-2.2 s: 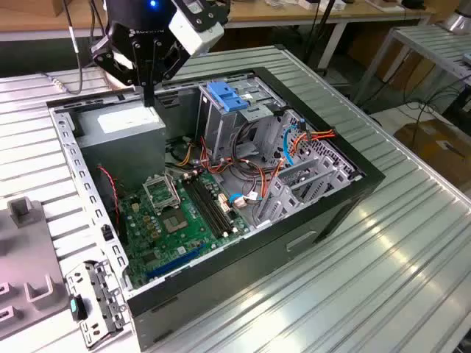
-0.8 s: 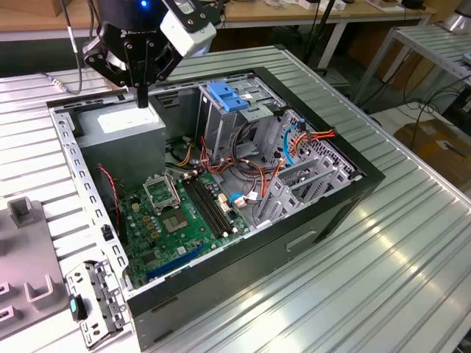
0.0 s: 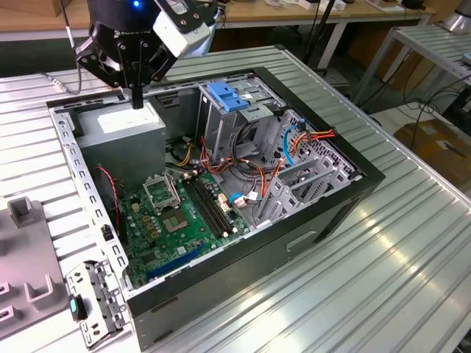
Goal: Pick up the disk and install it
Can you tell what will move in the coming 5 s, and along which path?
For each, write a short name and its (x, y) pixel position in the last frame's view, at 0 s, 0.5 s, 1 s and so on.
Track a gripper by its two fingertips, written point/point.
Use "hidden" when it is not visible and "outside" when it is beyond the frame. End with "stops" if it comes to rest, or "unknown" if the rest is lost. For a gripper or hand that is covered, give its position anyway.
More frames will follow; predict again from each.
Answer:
gripper: (137, 108)/(136, 108) (134, 109)/(134, 109) (134, 109)/(133, 109) (132, 109)/(132, 109) (128, 110)/(128, 110) (123, 111)/(123, 111) (118, 112)/(118, 112) (113, 113)/(113, 114) (109, 114)/(108, 115) (100, 116)/(99, 117) (93, 118)/(93, 118)

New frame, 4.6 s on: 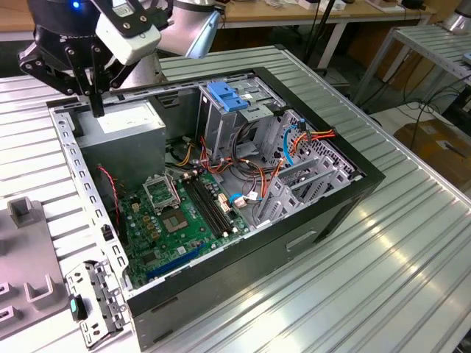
gripper: (98, 117)/(98, 117) (92, 118)/(92, 118) (85, 119)/(84, 119) (77, 120)/(76, 120) (64, 123)/(63, 123) (46, 126)/(45, 126) (34, 129)/(33, 129) (22, 131)/(21, 131) (7, 134)/(6, 134) outside outside

